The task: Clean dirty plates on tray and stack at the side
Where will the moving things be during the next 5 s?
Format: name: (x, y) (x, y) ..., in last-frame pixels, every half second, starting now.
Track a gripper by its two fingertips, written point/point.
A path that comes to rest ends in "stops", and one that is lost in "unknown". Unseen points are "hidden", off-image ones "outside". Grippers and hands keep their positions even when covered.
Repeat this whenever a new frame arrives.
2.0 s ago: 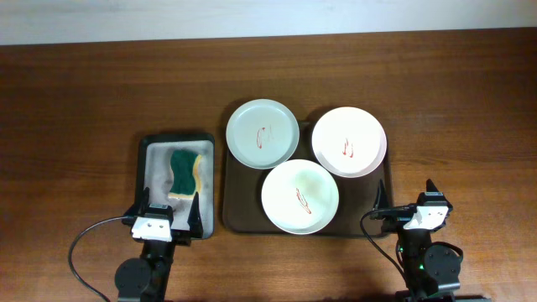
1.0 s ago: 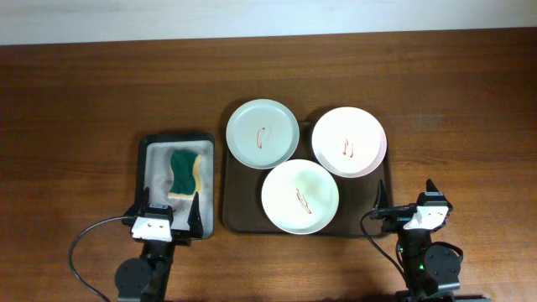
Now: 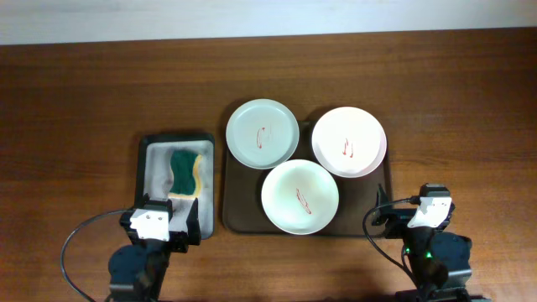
green and yellow sponge: (185, 174) (185, 175) (185, 176) (186, 185) (188, 185) (188, 184) (188, 160) (195, 168) (199, 159) (205, 156) (202, 161)
small soapy water tray: (175, 186) (175, 187) (175, 187) (175, 187) (175, 187) (175, 194) (175, 194) (177, 190) (179, 179) (182, 171) (187, 176)
robot's left gripper: (150, 197)/(195, 201) (158, 178)/(201, 181) (176, 177)/(199, 177) (178, 180)/(197, 179) (189, 180)/(190, 180) (187, 178)/(188, 178) (183, 164)/(183, 164) (195, 158)/(195, 158) (197, 178)/(197, 178) (201, 149)/(201, 149) (206, 159)/(206, 159)
robot's right gripper: (379, 186)/(423, 185) (366, 170)/(410, 168) (358, 169)/(400, 166) (346, 177)/(384, 176) (332, 193)/(345, 194) (334, 195)/(334, 195) stops

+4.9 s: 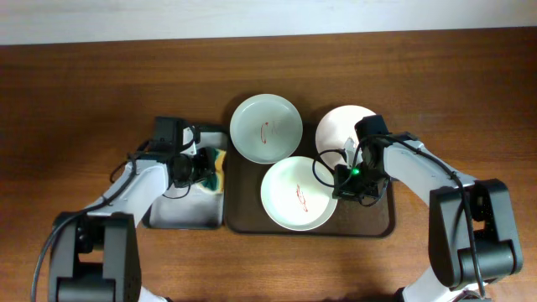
green and yellow sponge: (211, 170) (169, 122) (213, 153) (287, 178) (290, 192) (296, 201) (303, 211) (263, 190) (218, 180) (197, 184) (198, 185)
cream white plate: (299, 193) (299, 194) (298, 195) (290, 197) (290, 197) (290, 198) (290, 200) (291, 199) (302, 186) (308, 163) (330, 145)
robot's left gripper: (214, 168)/(214, 168) (168, 130)/(168, 130) (205, 166)/(205, 166) (290, 181)/(290, 181) (281, 187)/(281, 187) (284, 192)/(284, 192) (304, 205)/(304, 205) (282, 188)/(282, 188) (204, 170)/(204, 170) (198, 182)/(198, 182) (198, 182)/(198, 182)
robot's right gripper: (334, 197)/(334, 197) (334, 197)/(334, 197) (335, 200)/(335, 200) (326, 200)/(326, 201) (324, 201)/(324, 201) (324, 202)/(324, 202) (324, 202)/(324, 202) (324, 203)/(324, 203) (329, 201)/(329, 201) (359, 161)/(359, 161) (343, 148)/(343, 148)

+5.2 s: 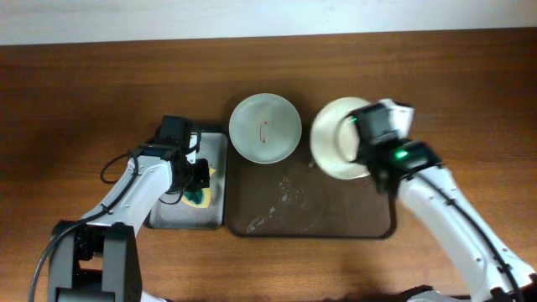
green and yellow sponge: (198, 185) (198, 185) (198, 185) (198, 185) (198, 185) (206, 185) (245, 180) (283, 176) (297, 189) (317, 180) (297, 181)
cream white plate: (347, 138) (452, 157) (446, 162) stops
pale pink plate: (352, 142) (352, 142) (349, 150) (334, 184) (331, 181) (328, 179) (319, 185) (310, 190) (308, 194) stops
robot's left gripper: (198, 182)/(198, 182) (198, 182)/(198, 182) (198, 182)/(198, 182) (198, 182)/(198, 182) (198, 182)/(198, 182) (198, 182)/(198, 182) (198, 184)/(198, 184) (273, 168)/(273, 168) (303, 192)/(303, 192) (316, 176)/(316, 176) (295, 179)/(295, 179)
robot's right gripper: (376, 146)/(376, 146) (477, 185)/(478, 187) (375, 156)/(391, 162) (363, 202)/(368, 206) (357, 168)/(369, 173) (360, 201)/(365, 204) (346, 197)/(346, 197) (343, 200)/(343, 200) stops

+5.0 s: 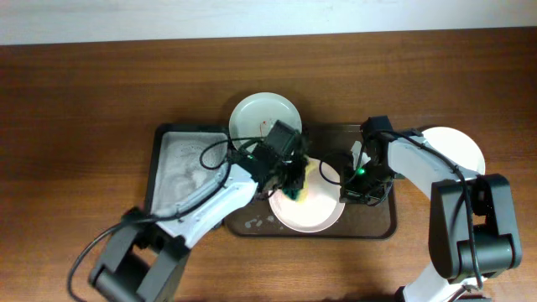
green and yellow sponge: (297, 181) (307, 195) (238, 173) (198, 171) (193, 178) (193, 180) (194, 181) (195, 181) (197, 179) stops
pale pink plate: (307, 195) (307, 195) (311, 189) (329, 152) (327, 143) (326, 143) (326, 143) (326, 143) (326, 143) (326, 141) (326, 135)
robot's left gripper: (295, 179)/(295, 179) (309, 192)/(309, 192) (244, 167)/(244, 167) (191, 165)/(191, 165) (178, 179)/(206, 177) (192, 191)/(192, 191) (178, 163)/(210, 160) (187, 163)/(202, 162) (193, 172)/(214, 170) (201, 177)/(202, 177) (201, 177)/(202, 177)
robot's right gripper: (342, 201)/(342, 201) (342, 201)/(343, 201) (346, 196)/(346, 196) (377, 152)/(377, 152) (361, 142)/(361, 142) (361, 142)/(361, 142) (359, 143)/(359, 143) (359, 143)/(359, 143) (359, 143)/(359, 143) (360, 141)/(360, 141) (375, 130)/(375, 130)

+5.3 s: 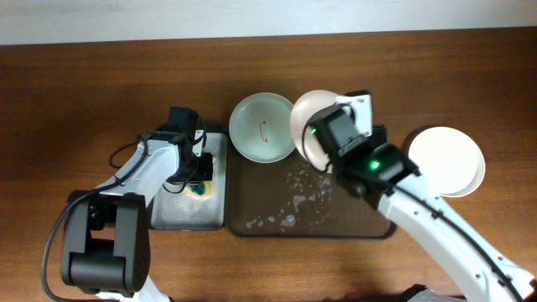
green and yellow sponge: (200, 178) (200, 178) (200, 178) (200, 178) (200, 178) (200, 178) (200, 172) (199, 146) (197, 139) (215, 151) (284, 176)
pale pink plate: (326, 132) (399, 144) (445, 158) (448, 162) stops
pale green plate: (265, 127) (265, 127) (265, 127) (268, 135) (275, 155) (281, 172) (285, 173) (284, 177) stops
robot's left gripper: (201, 177)/(202, 177) (202, 177)/(202, 177) (202, 177)/(202, 177) (202, 178)/(202, 178) (202, 178)/(202, 178) (202, 178)/(202, 178) (202, 177)/(202, 177) (198, 148)/(198, 148) (195, 141)/(196, 141) (213, 151)/(213, 151) (284, 173)/(284, 173)
robot's right gripper: (363, 131)/(363, 131) (469, 165)/(469, 165) (433, 148)/(447, 164) (302, 116)/(322, 111) (301, 134)/(303, 134) (310, 153)/(327, 153) (322, 172)/(322, 172) (320, 176)/(320, 176) stops

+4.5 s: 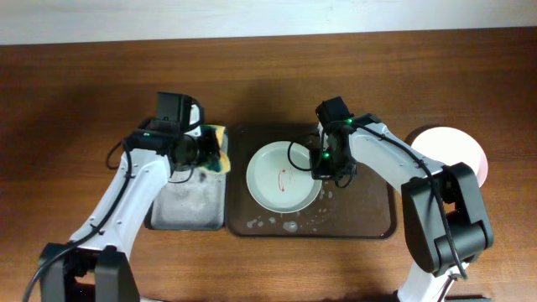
green and yellow sponge: (215, 151) (284, 176) (279, 174) (274, 171) (268, 169) (246, 168) (224, 168) (206, 168) stops
pale green plate: (284, 177) (284, 179) (278, 179) (272, 180) (267, 180) (294, 172) (321, 164) (340, 155) (330, 143) (394, 133) (448, 160)
robot's left gripper: (213, 151)/(213, 151) (284, 173)/(284, 173) (273, 175)/(273, 175) (281, 179)/(281, 179) (265, 167)/(265, 167) (254, 166)/(254, 166) (217, 163)/(217, 163) (207, 169)/(207, 169) stops
robot's right gripper: (320, 176)/(320, 176) (320, 178)/(320, 178) (307, 168)/(319, 167) (307, 185)/(311, 185) (303, 177)/(303, 177) (301, 177)/(308, 177) (328, 177)/(328, 177) (367, 152)/(367, 152) (340, 149)/(340, 149) (430, 143)/(431, 143) (431, 157)/(443, 167)

